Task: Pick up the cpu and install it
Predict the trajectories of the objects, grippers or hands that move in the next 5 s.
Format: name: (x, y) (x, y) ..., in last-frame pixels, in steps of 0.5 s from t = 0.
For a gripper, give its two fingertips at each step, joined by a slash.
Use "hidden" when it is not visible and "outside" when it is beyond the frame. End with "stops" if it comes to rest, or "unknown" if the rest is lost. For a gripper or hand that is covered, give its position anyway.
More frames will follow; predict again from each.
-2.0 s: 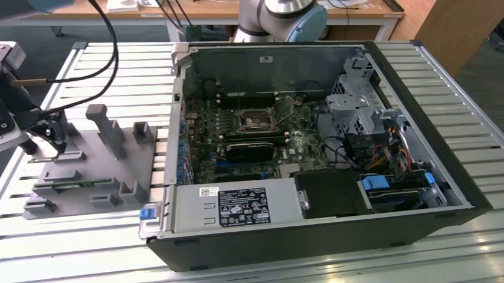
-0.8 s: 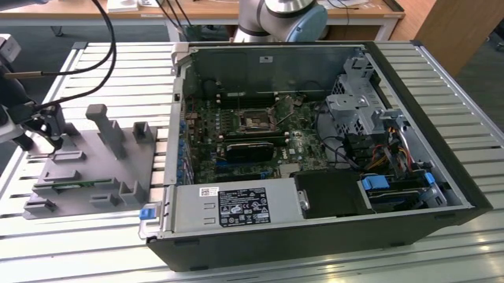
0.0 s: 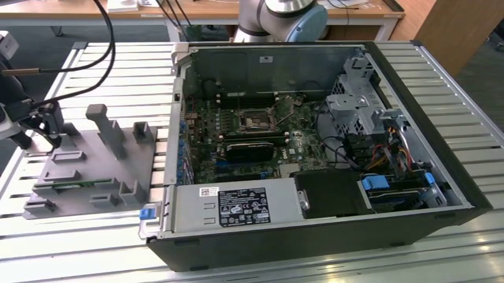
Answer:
silver CPU chip: (39, 148) (39, 147) (38, 146) (37, 146) (36, 145) (35, 143) (33, 142) (32, 140) (31, 139) stops
gripper: (61, 153)/(35, 154) (60, 152)/(34, 153) (60, 151)/(34, 153) (59, 151)/(33, 152) (58, 150)/(32, 151) (57, 148)/(30, 150) (56, 147)/(29, 149) (55, 146)/(28, 148) (54, 145)/(27, 147) stops

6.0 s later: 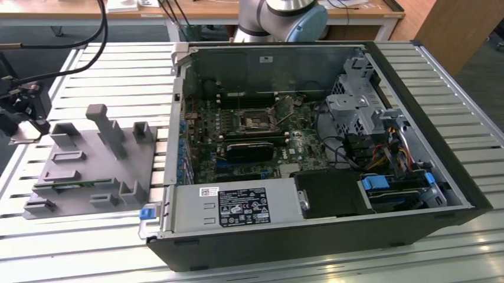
silver CPU chip: (26, 134) (24, 132) (21, 129) (18, 126) (14, 122) (10, 119) (8, 116) (6, 113) (4, 110) (2, 107) (0, 104)
gripper: (49, 140)/(22, 142) (48, 138)/(20, 140) (46, 136)/(18, 138) (43, 133)/(14, 134) (39, 129)/(10, 130) (36, 126)/(7, 127) (34, 124)/(4, 125) (32, 122)/(2, 123) (30, 119)/outside (28, 117)/outside (25, 114)/outside

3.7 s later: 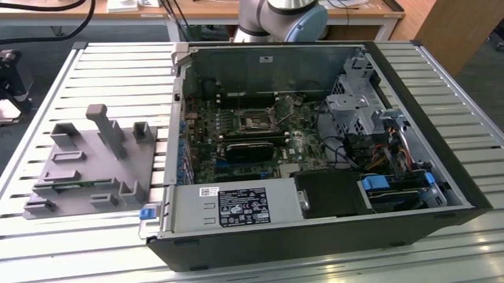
silver CPU chip: (5, 112) (3, 108) (1, 106) (0, 103) (0, 100) (0, 99) (0, 97) hidden hidden hidden hidden
gripper: (31, 121)/(1, 122) (29, 118)/outside (27, 116)/outside (25, 113)/outside (23, 111)/outside (21, 109)/outside (17, 105)/outside (12, 100)/outside (9, 96)/outside (6, 93)/outside (3, 90)/outside

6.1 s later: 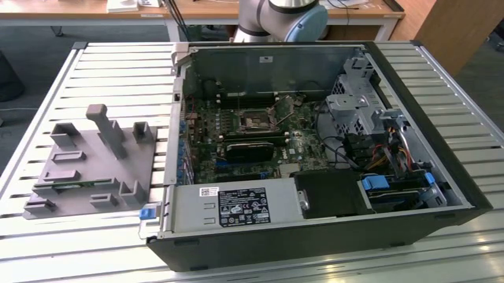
gripper: outside outside outside outside outside outside outside (3, 58)/outside (11, 58)/outside (18, 57)/outside (25, 57)/outside

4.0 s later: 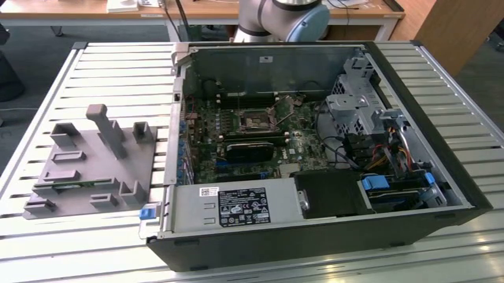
silver CPU chip: hidden hidden (0, 41) (1, 40) (5, 39) (14, 39) (20, 39) (26, 39) (32, 38) (37, 38) (42, 38)
gripper: (11, 58)/outside (18, 57)/outside (25, 57)/outside (31, 56)/outside (38, 56)/(0, 56) (46, 55)/(8, 56) (52, 55)/(15, 55) (58, 54)/(21, 55) (63, 54)/(26, 54) (69, 54)/(32, 54) (74, 53)/(38, 53)

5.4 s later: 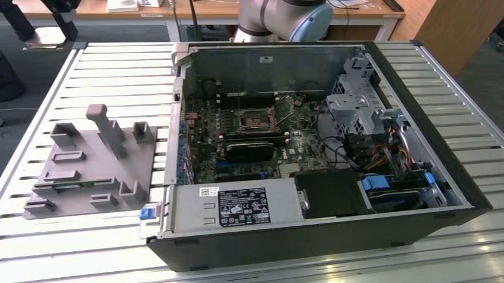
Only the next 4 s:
silver CPU chip: (46, 38) (51, 37) (57, 37) (61, 37) (65, 37) (69, 37) (74, 37) (79, 37) (88, 36)
gripper: (78, 53)/(41, 53) (82, 52)/(46, 53) (86, 52)/(50, 52) (90, 52)/(54, 52) (94, 52)/(58, 52) (97, 52)/(62, 52) (102, 51)/(66, 52) (106, 51)/(71, 51) (115, 51)/(80, 51)

